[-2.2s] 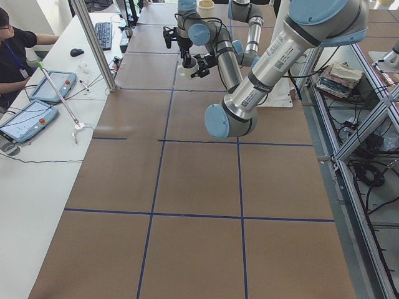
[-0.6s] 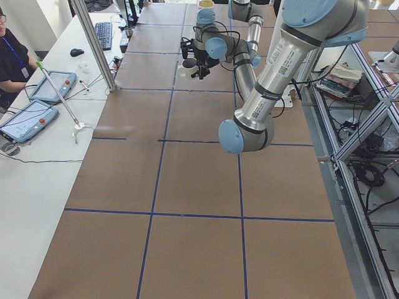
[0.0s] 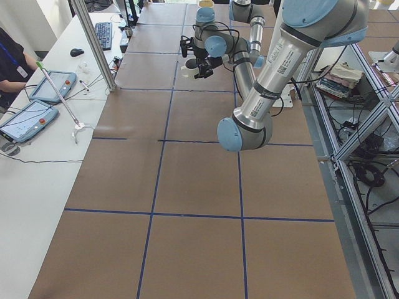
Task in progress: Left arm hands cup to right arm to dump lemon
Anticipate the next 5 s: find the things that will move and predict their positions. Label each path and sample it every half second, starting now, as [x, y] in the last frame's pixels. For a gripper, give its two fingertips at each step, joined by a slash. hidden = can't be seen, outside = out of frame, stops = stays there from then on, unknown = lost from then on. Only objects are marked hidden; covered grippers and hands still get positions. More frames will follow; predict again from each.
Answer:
white mug: [191, 68] [192, 68] [192, 68] [192, 68] [193, 69] [192, 69] [191, 69] [182, 74] [165, 83] [168, 103] [175, 125]
robot's left gripper: [201, 78]/[198, 65] [200, 77]/[197, 65] [198, 77]/[196, 65] [198, 76]/[195, 66] [196, 74]/[195, 71] [196, 73]/[195, 71] [195, 72]/[195, 72] [188, 75]/[188, 74] [166, 83]/[166, 82] [162, 101]/[162, 101] [172, 125]/[172, 125]
robot's right gripper: [194, 77]/[189, 68] [195, 77]/[190, 69] [196, 77]/[191, 68] [196, 77]/[191, 68] [196, 77]/[191, 68] [196, 77]/[191, 68] [197, 77]/[191, 67] [197, 77]/[191, 67] [199, 78]/[193, 68] [186, 72]/[181, 63] [166, 64]/[163, 56]

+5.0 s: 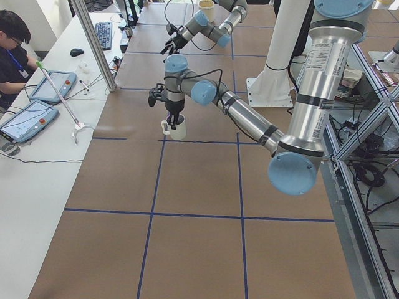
white mug: [176, 128] [187, 152] [185, 162] [182, 169] stops
robot's left gripper: [174, 128]/[174, 128] [186, 155]/[186, 155] [181, 168]/[181, 167] [179, 170]/[179, 169] [176, 176]/[179, 163] [171, 206]/[179, 186] [189, 224]/[194, 202] [189, 219]/[195, 197] [191, 220]/[196, 198] [192, 223]/[197, 201] [195, 224]/[199, 201]
robot's right gripper: [165, 63]/[162, 55] [159, 45]/[158, 38] [163, 26]/[161, 20] [173, 17]/[170, 13] [177, 18]/[174, 13] [180, 13]/[176, 7] [190, 8]/[189, 2] outside [210, 2]/outside stops

